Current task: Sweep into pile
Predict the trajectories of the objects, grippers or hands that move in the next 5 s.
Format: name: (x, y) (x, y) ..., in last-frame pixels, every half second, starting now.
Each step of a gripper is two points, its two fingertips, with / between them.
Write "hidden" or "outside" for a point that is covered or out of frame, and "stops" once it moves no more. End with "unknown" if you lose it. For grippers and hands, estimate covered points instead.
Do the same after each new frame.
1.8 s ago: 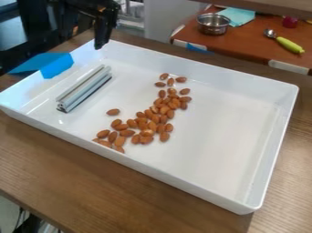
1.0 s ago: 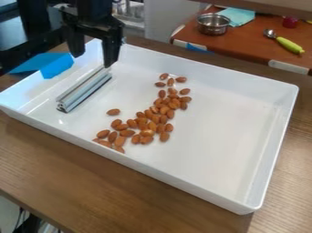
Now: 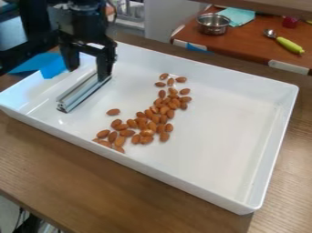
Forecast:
silver metal bar: (84, 89) (84, 89) (84, 89) (84, 89) (85, 93) (96, 100) (113, 111) (136, 123) (164, 136) (182, 141) (163, 116)
brown almonds: (148, 117) (148, 117) (148, 117) (148, 117) (148, 117) (148, 117) (150, 118) (164, 125) (185, 135) (203, 143) (208, 145)
black robot gripper: (73, 71)/(102, 81) (66, 74)/(95, 85) (67, 77)/(96, 89) (69, 87)/(91, 96) (74, 95)/(89, 103) (85, 104)/(99, 112) (104, 115)/(118, 124) (127, 128)/(142, 138) (154, 142)/(170, 152) (172, 148)/(189, 158) (152, 122)/(168, 130)

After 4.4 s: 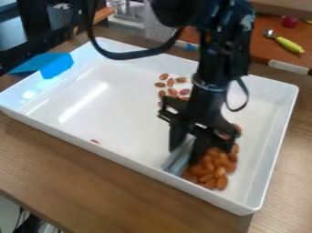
silver metal bar: (186, 146) (167, 121) (147, 96) (128, 72) (135, 74) (149, 82) (164, 91) (183, 102) (202, 114) (216, 122) (181, 97)
brown almonds: (202, 143) (207, 145) (212, 146) (216, 148) (218, 149) (218, 149) (221, 150) (225, 153) (229, 156) (233, 159) (234, 159)
black robot gripper: (175, 153)/(193, 163) (156, 127)/(172, 136) (136, 101)/(152, 109) (116, 75)/(132, 81) (124, 77)/(139, 83) (138, 85)/(153, 93) (153, 94)/(168, 102) (172, 105)/(188, 115) (192, 117)/(208, 127) (205, 125)/(222, 135) (170, 102)/(185, 108)

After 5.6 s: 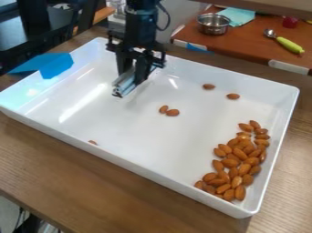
silver metal bar: (136, 75) (149, 88) (168, 95) (184, 100) (203, 109) (230, 124) (202, 98) (149, 78) (108, 97) (98, 111) (108, 118)
black robot gripper: (125, 78)/(139, 85) (138, 91)/(152, 98) (158, 98)/(172, 106) (174, 103)/(188, 111) (192, 111)/(208, 119) (219, 127)/(237, 137) (192, 98)/(208, 106) (137, 80)/(150, 88) (94, 99)/(104, 108) (84, 114)/(93, 124) (94, 121)/(104, 131)

